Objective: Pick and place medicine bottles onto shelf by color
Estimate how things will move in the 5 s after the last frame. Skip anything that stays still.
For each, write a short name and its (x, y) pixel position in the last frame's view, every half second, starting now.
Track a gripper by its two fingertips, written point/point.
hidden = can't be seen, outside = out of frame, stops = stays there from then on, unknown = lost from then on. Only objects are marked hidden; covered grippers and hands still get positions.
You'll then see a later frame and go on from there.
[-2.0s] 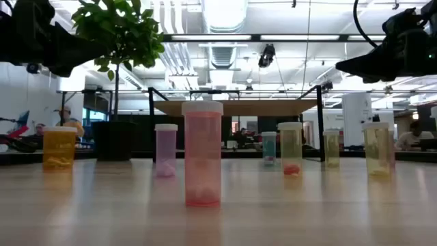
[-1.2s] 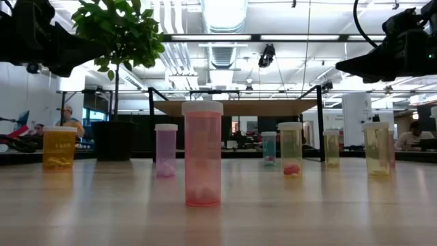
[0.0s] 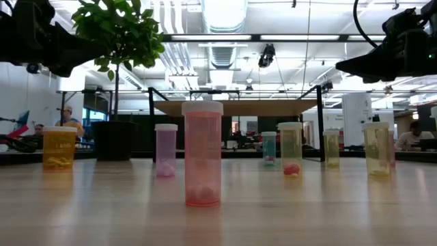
robot's left gripper: (108, 56)/(108, 56) (108, 56)/(108, 55) (108, 48)/(108, 48) (106, 26)/(106, 25) outside outside outside outside (214, 20)/(214, 19) (172, 58)/(169, 54) (169, 109)/(157, 101)
robot's right gripper: (335, 88)/(335, 88) (335, 88)/(335, 88) (335, 87)/(335, 87) (333, 59)/(333, 59) (333, 59)/(333, 59) (333, 59)/(333, 59) (333, 59)/(333, 59) (333, 59)/(333, 59) (333, 55)/(333, 55) stops

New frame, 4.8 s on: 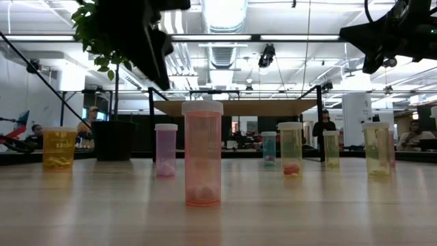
purple pill bottle: (166, 150) (166, 150) (166, 150) (166, 150) (195, 97) (206, 63) (196, 72) (191, 87) (190, 90) stops
robot's left gripper: (166, 92)/(155, 83) (171, 123)/(162, 115) (174, 133)/(167, 127) (172, 133)/(168, 130) (192, 90)/(191, 83) (206, 46)/(211, 41) (193, 72)/(198, 69) (189, 82)/(195, 79) (187, 82)/(196, 78) (195, 47)/(202, 39) outside

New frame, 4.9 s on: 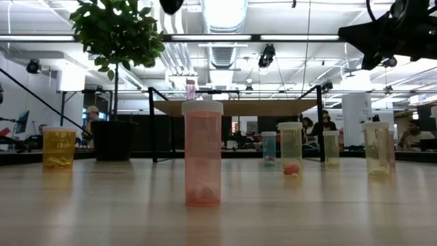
teal pill bottle: (269, 148) (269, 148) (269, 148) (269, 148) (269, 148) (269, 148) (269, 148) (269, 148) (269, 148) (267, 144) (261, 120)
robot's right gripper: (331, 52)/(331, 52) (317, 39)/(317, 39) (293, 40)/(293, 40) (280, 55)/(280, 55) (277, 72)/(278, 75) (270, 121)/(275, 120) (271, 136)/(278, 134) (262, 149)/(273, 143) (260, 144)/(268, 142) (261, 144)/(266, 142) (232, 79)/(236, 82)

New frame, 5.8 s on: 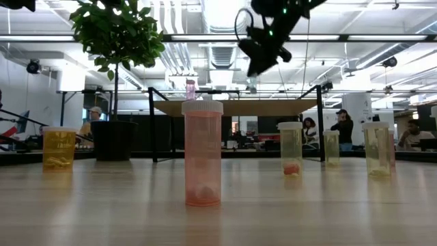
teal pill bottle: (252, 82) (251, 87) (249, 93) stops
wide orange pill bottle: (59, 148) (59, 148) (59, 148) (59, 148) (59, 148) (59, 148) (59, 148) (59, 148) (59, 148) (57, 147) (96, 41)
robot's left gripper: outside outside outside outside (158, 25)/(152, 10) (91, 90)/(93, 80) (61, 115)/(67, 111) (57, 130)/(64, 131) (58, 134)/(64, 136) (54, 134)/(59, 135) (96, 44)/(98, 16)
robot's right gripper: (251, 82)/(255, 82) (250, 91)/(254, 91) (245, 92)/(252, 92) (246, 68)/(256, 70) (261, 41)/(265, 47) (279, 33)/(279, 41) (291, 17)/(287, 27) (293, 22)/(289, 30) stops

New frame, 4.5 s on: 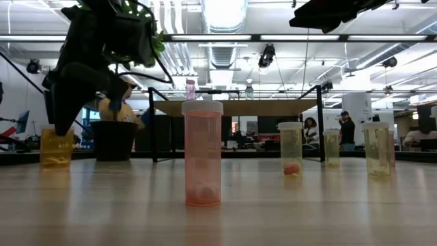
wide orange pill bottle: (57, 147) (96, 41) (193, 12) (197, 39) (194, 70) (192, 87) (191, 93) (192, 94) stops
robot's left gripper: (54, 134)/(59, 135) (96, 44)/(98, 16) (184, 18)/(186, 1) (195, 35)/(198, 36) (189, 65)/(192, 66) (188, 86)/(191, 88) (187, 89)/(189, 90) (187, 89)/(190, 90) (189, 89)/(192, 89) (182, 79)/(185, 79) (203, 14)/(205, 7)

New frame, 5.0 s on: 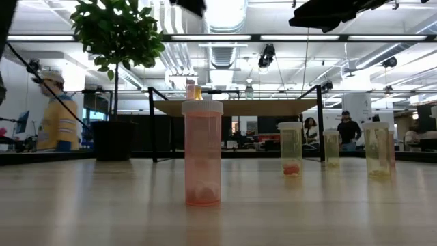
yellow bottle with red pills: (291, 150) (291, 150) (291, 150) (291, 149) (291, 147) (292, 146) (267, 71) (269, 65) (273, 88) (272, 94) (272, 94)
robot's left gripper: (203, 14)/(205, 7) outside outside outside outside outside outside outside stops
robot's right gripper: (293, 22)/(288, 30) (289, 41)/(284, 52) (293, 88)/(284, 99) (298, 146)/(287, 146) (290, 146)/(282, 146) (288, 140)/(283, 141) (254, 35)/(256, 41) (268, 71)/(272, 72) (269, 89)/(274, 90) (268, 97)/(273, 97) (267, 97)/(275, 97)

